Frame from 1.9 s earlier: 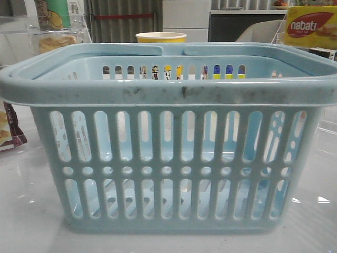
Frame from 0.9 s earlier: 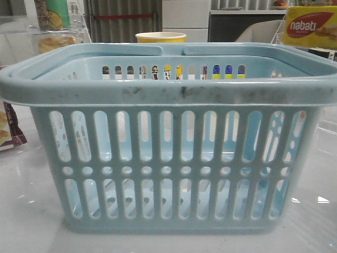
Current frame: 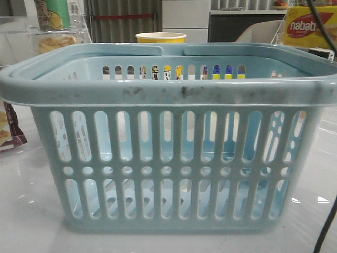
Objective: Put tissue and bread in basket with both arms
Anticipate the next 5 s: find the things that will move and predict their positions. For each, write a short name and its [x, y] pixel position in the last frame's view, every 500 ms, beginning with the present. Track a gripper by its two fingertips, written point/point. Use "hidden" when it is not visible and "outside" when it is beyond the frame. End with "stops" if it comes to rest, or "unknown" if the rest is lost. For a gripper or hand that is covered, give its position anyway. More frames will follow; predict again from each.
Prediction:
black tissue pack: hidden [207, 63] [218, 117] [227, 160] stops
bread in clear wrapper: [58, 45] [58, 45] [58, 45] [58, 45] [58, 45] [58, 45] [58, 45] [58, 45] [57, 43] [48, 7] [125, 3]
left gripper: outside outside outside outside outside outside [14, 47]/[49, 47] [25, 57]/[59, 52] [38, 59]/[48, 55] outside outside

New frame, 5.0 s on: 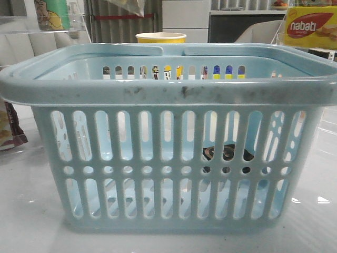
bread in clear wrapper: [125, 1] [120, 115] [124, 158] [125, 163] stops

